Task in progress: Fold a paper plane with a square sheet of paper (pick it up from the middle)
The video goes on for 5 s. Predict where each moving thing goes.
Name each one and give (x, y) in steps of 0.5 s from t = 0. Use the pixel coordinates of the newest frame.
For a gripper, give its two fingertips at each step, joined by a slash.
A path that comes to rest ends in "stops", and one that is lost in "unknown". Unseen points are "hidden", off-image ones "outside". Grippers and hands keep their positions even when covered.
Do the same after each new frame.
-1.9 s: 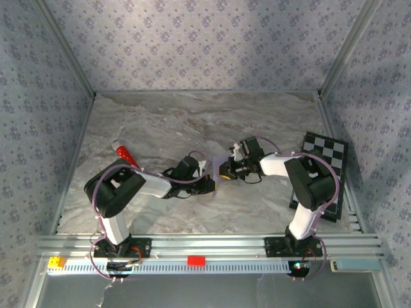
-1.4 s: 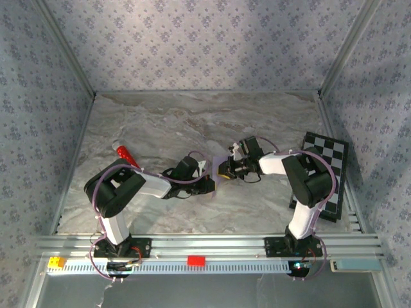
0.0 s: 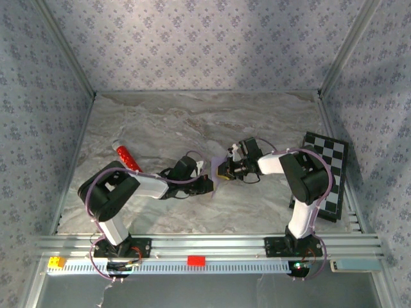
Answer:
robot's left gripper: (214, 188)/(214, 188) (214, 190)/(215, 190) (212, 193)/(212, 193) (211, 194)/(211, 194) (210, 195)/(211, 195) (208, 197)/(209, 197) (208, 199)/(208, 199) (205, 197)/(207, 196) (222, 183)/(222, 183) (218, 189)/(218, 189) (213, 193)/(214, 193)

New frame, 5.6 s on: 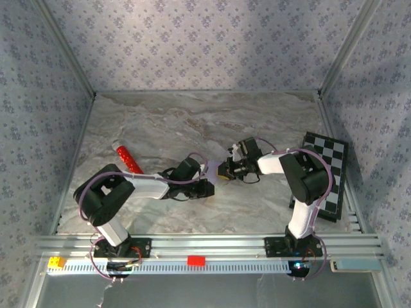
robot's left gripper: (212, 193)/(215, 193) (214, 181)/(216, 180) (212, 185)/(212, 185) (213, 185)/(213, 185) (215, 185)/(215, 185) (216, 186)/(216, 186) (216, 186)/(216, 186) (215, 189)/(215, 189) (220, 184)/(220, 184) (214, 192)/(214, 192) (208, 198)/(208, 198)
robot's right gripper: (217, 174)/(218, 175) (217, 174)/(218, 175) (218, 174)/(219, 174) (214, 174)/(215, 174) (224, 163)/(225, 164) (229, 154)/(231, 155) (217, 173)/(217, 173) stops

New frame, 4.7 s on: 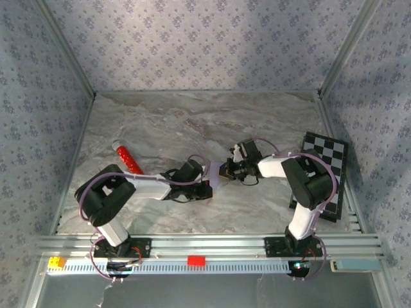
robot's left gripper: (212, 195)/(212, 195) (214, 189)/(214, 189) (213, 199)/(213, 199) (209, 203)/(209, 203) (204, 200)/(204, 200) (219, 182)/(219, 182) (215, 186)/(215, 186) (215, 186)/(215, 186) (216, 186)/(216, 186) (216, 187)/(217, 187) (207, 185)/(211, 184)
robot's right gripper: (219, 174)/(219, 174) (219, 174)/(219, 174) (220, 174)/(220, 174) (220, 174)/(220, 174) (220, 174)/(220, 174) (220, 174)/(220, 174) (220, 173)/(220, 174) (220, 171)/(220, 171) (229, 160)/(229, 160) (231, 158)/(232, 158) (230, 175)/(232, 176)

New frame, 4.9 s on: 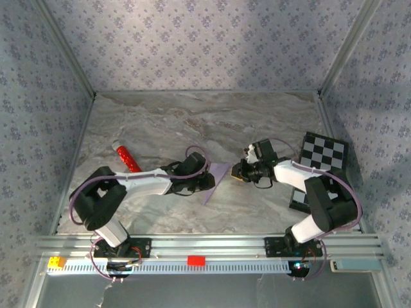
robot's left gripper: (209, 185)/(213, 184) (199, 186)/(201, 185) (202, 188)/(204, 187) (206, 186)/(210, 185) (206, 187)/(212, 186) (207, 188)/(213, 186) (205, 187)/(212, 186) (203, 187)/(211, 186) (205, 188)/(211, 187) (210, 189)/(213, 188) (213, 189)/(216, 188)
robot's right gripper: (231, 174)/(233, 175) (225, 180)/(228, 181) (222, 182)/(225, 183) stops

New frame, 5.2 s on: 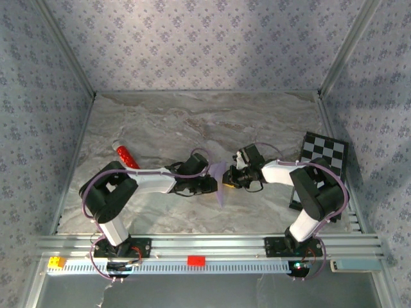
robot's right gripper: (222, 183)/(224, 184) (222, 183)/(224, 184) (219, 190)/(221, 191) stops

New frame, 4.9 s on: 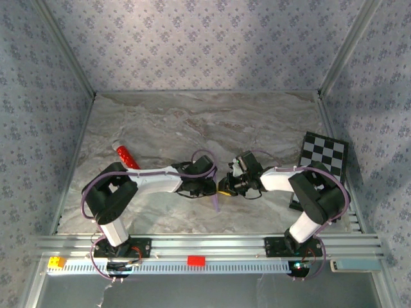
purple folded paper: (213, 182) (213, 182) (211, 181) (205, 180) (202, 180) (202, 180) (202, 180) (202, 180) (202, 180) (203, 180) (205, 179)
robot's left gripper: (210, 192)/(213, 192) (211, 192)/(214, 191) (210, 188)/(211, 188) (202, 181)/(202, 181) (196, 186)/(199, 186) (198, 186)/(201, 186) (197, 186)/(201, 186) (198, 185)/(201, 185) (198, 187)/(201, 187) (198, 187)/(201, 187) (198, 183)/(206, 184)
robot's right gripper: (217, 191)/(219, 191) (217, 190)/(219, 191) (217, 190)/(219, 191) (220, 188)/(222, 189) (221, 188)/(222, 189) (221, 188)/(223, 189) (221, 188)/(223, 189) (221, 188)/(223, 189) (221, 188)/(223, 189) (222, 187)/(224, 188) (228, 182)/(231, 183)

